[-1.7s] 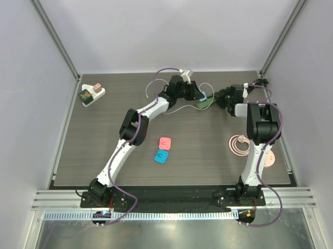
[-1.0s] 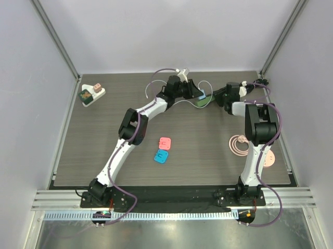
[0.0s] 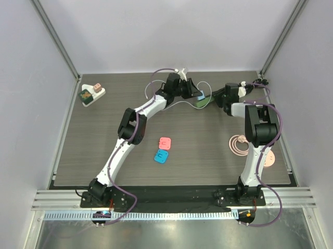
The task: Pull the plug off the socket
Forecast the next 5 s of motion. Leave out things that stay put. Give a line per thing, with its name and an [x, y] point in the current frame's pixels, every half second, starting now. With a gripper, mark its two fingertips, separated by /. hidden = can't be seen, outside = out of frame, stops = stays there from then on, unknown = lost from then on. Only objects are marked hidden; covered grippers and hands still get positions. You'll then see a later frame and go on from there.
light blue charger with white cable: [200, 95] [199, 96] [198, 97] [198, 98] [198, 97] [196, 96] [190, 70] [186, 83] [171, 110] [168, 116] [166, 123]
green power strip: [214, 97] [214, 97] [212, 99] [211, 100] [211, 99] [209, 99] [210, 102] stops
robot's left gripper: [198, 94]/[201, 93] [197, 94]/[200, 93] [197, 96]/[199, 96] [195, 94]/[198, 94] [196, 93]/[199, 93] [195, 94]/[198, 96] [188, 59]/[191, 59] [185, 76]/[188, 77] [171, 101]/[174, 101] [164, 116]/[168, 115] [164, 120]/[167, 119]
robot's right gripper: [213, 95]/[215, 99] [212, 95]/[215, 99] [211, 98]/[214, 102] [210, 97]/[212, 101] [210, 96]/[212, 101] [207, 95]/[210, 100] [208, 100]/[211, 104] [209, 99]/[212, 103] [207, 96]/[216, 105] [214, 92]/[225, 100] [215, 93]/[225, 102]

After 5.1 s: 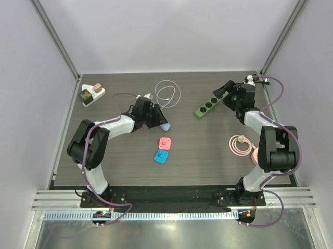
white triangular socket: [92, 94] [92, 94] [92, 94] [92, 94] [92, 94] [92, 94] [92, 94] [92, 96] [97, 105] [103, 110] [105, 108]
dark green cube adapter: [85, 96] [85, 96] [85, 96] [85, 96] hidden [85, 96] [85, 96] [85, 98] [90, 108] [97, 112] [99, 111]
small pink plug: [97, 88] [97, 88] [97, 88] [97, 88] [97, 88] [97, 88] [97, 88] [97, 89] [100, 98] [108, 102] [110, 101]
robot's left gripper: [160, 124]/[167, 121] [144, 118]/[159, 113] [115, 133]/[132, 125] [106, 124]/[122, 113] [86, 117]/[97, 103] [79, 105]/[90, 93] [80, 103]/[91, 91] [83, 103]/[90, 96] [87, 114]/[95, 107] [94, 118]/[102, 112] [98, 119]/[105, 112]
robot's right gripper: [215, 92]/[225, 100] [203, 90]/[213, 97] [158, 95]/[171, 98] [127, 90]/[141, 89] [123, 99]/[135, 97] [116, 93]/[128, 91] [115, 92]/[127, 91] [113, 92]/[125, 91] [112, 98]/[121, 98] [111, 109]/[119, 110] [112, 107]/[118, 111]

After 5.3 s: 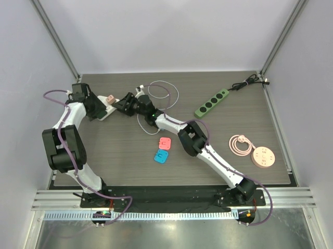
white triangular socket: [106, 107] [107, 106] [113, 104] [110, 104] [107, 102] [106, 98] [105, 98] [113, 107] stops
dark green cube adapter: [100, 110] [100, 110] [106, 109] [103, 109] [101, 107] [99, 103] [98, 102] [105, 106] [137, 139] [139, 147] [139, 147]
small pink plug: [110, 100] [111, 100] [117, 98] [115, 97] [111, 94] [110, 89] [109, 89] [116, 98] stops
robot's left gripper: [98, 116]/[105, 109] [99, 116]/[107, 109] [105, 115]/[112, 108] [103, 114]/[110, 107] [100, 112]/[107, 104] [98, 108]/[106, 100] [95, 106]/[104, 99] [97, 108]/[105, 100] [135, 145]/[142, 139] [136, 152]/[144, 143] [123, 140]/[136, 130]
robot's right gripper: [113, 106]/[118, 110] [113, 107]/[116, 110] [112, 107]/[114, 109] [111, 106]/[114, 108] [109, 104]/[112, 106] [106, 100]/[109, 102] [105, 98]/[108, 100] [113, 108]/[117, 110] stops

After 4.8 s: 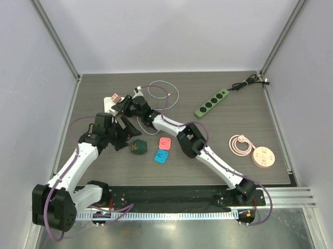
small pink plug: [116, 98] [116, 98] [116, 98] [116, 98] [116, 98] [116, 100] [115, 100] [114, 101] [113, 101] [109, 95] [104, 94]
robot's left gripper: [129, 144]/[140, 133] [113, 125]/[128, 115] [109, 108]/[121, 97] [109, 103]/[119, 93] [109, 104]/[116, 95] [112, 102]/[117, 95] [112, 103]/[117, 96] [113, 102]/[118, 97] [112, 102]/[115, 96] [108, 102]/[112, 96] [100, 96]/[104, 90]

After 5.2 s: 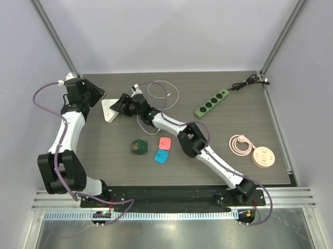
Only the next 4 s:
small pink plug: [102, 94] [103, 94] [125, 112] [157, 118] [177, 127] [176, 129] stops
robot's left gripper: [98, 97]/[103, 91] [100, 96]/[104, 91] [122, 111]/[128, 107] [156, 119]/[161, 117] [178, 127]/[183, 124] [174, 130]/[183, 124] [161, 116]/[174, 109] [140, 137]/[154, 133] [144, 156]/[149, 151]
robot's right gripper: [111, 108]/[119, 110] [124, 99]/[134, 105] [126, 87]/[137, 92] [162, 69]/[170, 76] [205, 59]/[210, 69] [206, 60]/[210, 69] [193, 63]/[199, 72] [176, 92]/[188, 98] [201, 142]/[212, 147]

